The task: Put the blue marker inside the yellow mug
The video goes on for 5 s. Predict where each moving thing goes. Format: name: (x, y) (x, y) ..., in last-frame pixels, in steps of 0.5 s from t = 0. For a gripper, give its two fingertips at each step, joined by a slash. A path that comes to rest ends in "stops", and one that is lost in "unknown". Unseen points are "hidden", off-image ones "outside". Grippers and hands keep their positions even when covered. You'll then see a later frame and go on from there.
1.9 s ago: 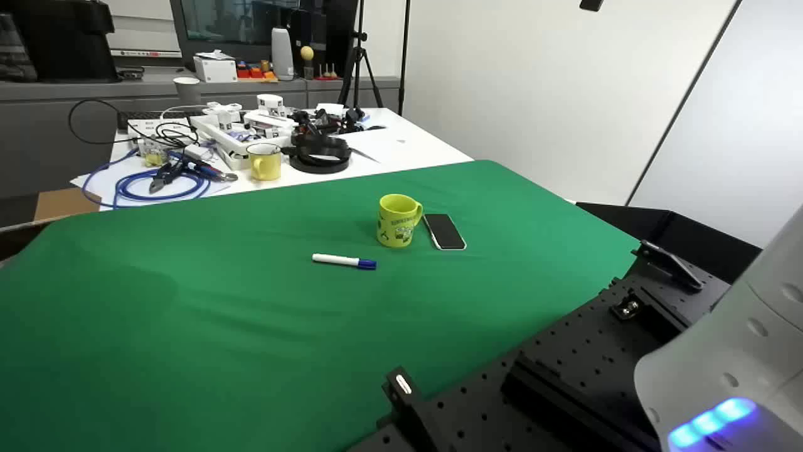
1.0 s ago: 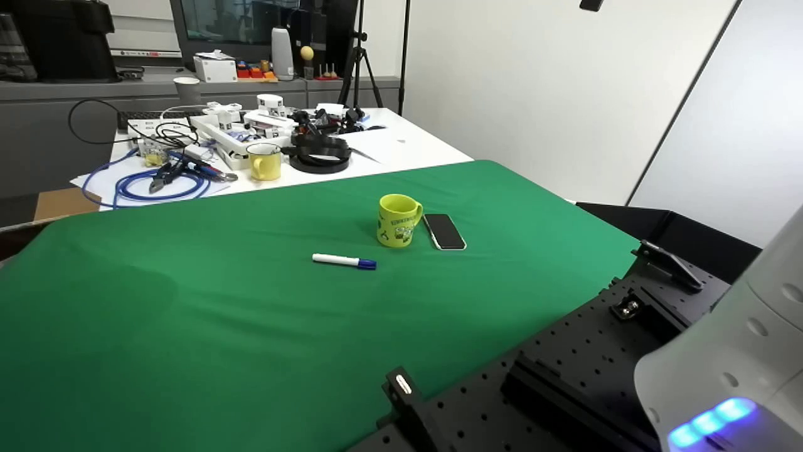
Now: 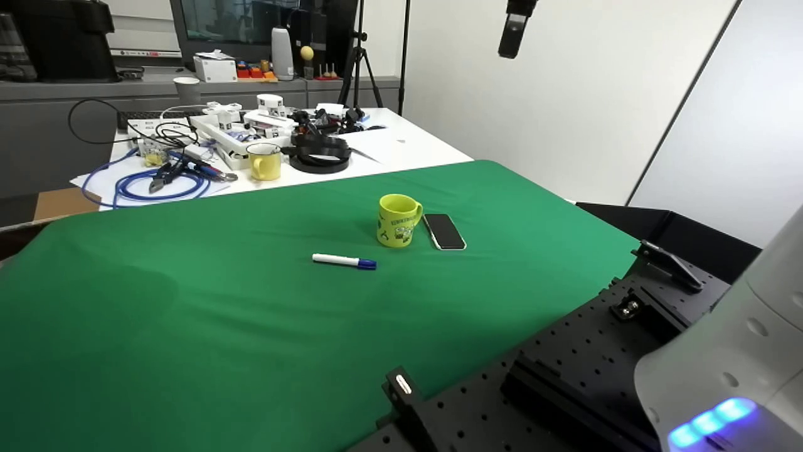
gripper: (504, 56)/(505, 55) (454, 51)/(466, 58) (451, 49)/(464, 57) (407, 66)/(415, 84) (361, 116)/(365, 138) (358, 121)/(363, 142) (358, 124)/(363, 145) (360, 166)/(362, 189) (359, 203)/(363, 228) (359, 222)/(360, 247) (358, 237)/(357, 263)

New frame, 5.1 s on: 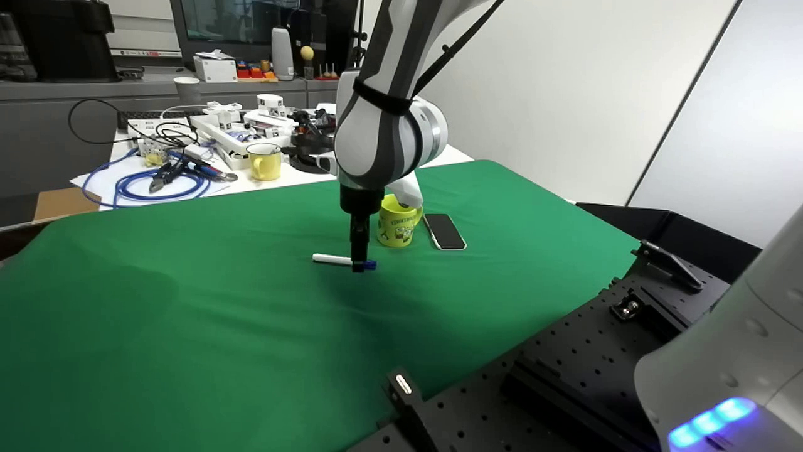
white marker with blue cap: (344, 261) (344, 262) (343, 266) (342, 268) (345, 267) (359, 257) (380, 223) (401, 189) (410, 178) (399, 204) (398, 216)
gripper: (358, 242)/(358, 268) (360, 256)/(360, 279) (359, 257)/(359, 278) (361, 260)/(361, 279) (362, 267)/(362, 273) (380, 249)/(381, 253) (399, 182)/(402, 184) (410, 153)/(416, 155) (421, 154)/(428, 156) (420, 178)/(428, 180) (403, 157)/(424, 165)

